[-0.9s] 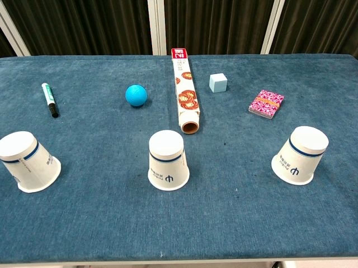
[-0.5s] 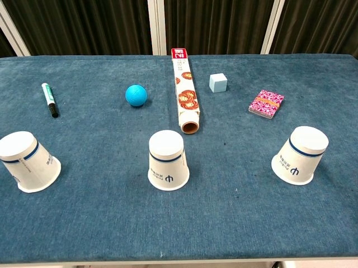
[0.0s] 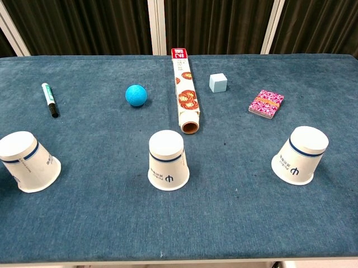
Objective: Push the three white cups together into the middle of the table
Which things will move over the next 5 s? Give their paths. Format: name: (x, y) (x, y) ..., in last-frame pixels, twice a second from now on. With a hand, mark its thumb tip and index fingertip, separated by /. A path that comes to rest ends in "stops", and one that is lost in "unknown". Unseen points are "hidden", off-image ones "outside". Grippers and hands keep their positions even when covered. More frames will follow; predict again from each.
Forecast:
white paper cup with blue stripe: (30, 162) (30, 162) (30, 162) (53, 156) (101, 154) (124, 157) stops
white paper cup with blue stripe: (300, 155) (300, 155) (300, 155) (300, 155) (300, 155) (300, 155) (300, 155) (300, 155) (300, 155) (298, 153) (244, 108)
left robot hand: outside (0, 169)/(32, 126) (6, 165)/(35, 135) (32, 159)/(59, 129) (82, 156)/(108, 128) (108, 158)/(132, 131) (103, 166)/(133, 122) (41, 145)/(70, 88) (5, 147)/(33, 89) (0, 148)/(23, 91) outside
right robot hand: outside outside outside outside outside outside outside (357, 134)/(342, 91) (335, 153)/(300, 114) (319, 153)/(288, 129) (266, 104)/(234, 78)

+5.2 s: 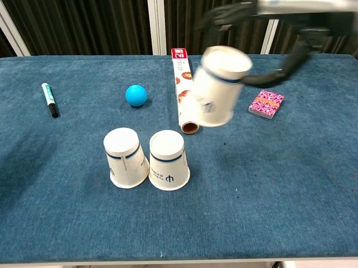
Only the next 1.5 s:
white paper cup with blue stripe: (217, 87) (144, 111) (133, 123) (134, 124)
right robot hand: (241, 80)/(208, 51) (161, 104)/(128, 79) (147, 114)/(112, 88) (150, 111)/(108, 80)

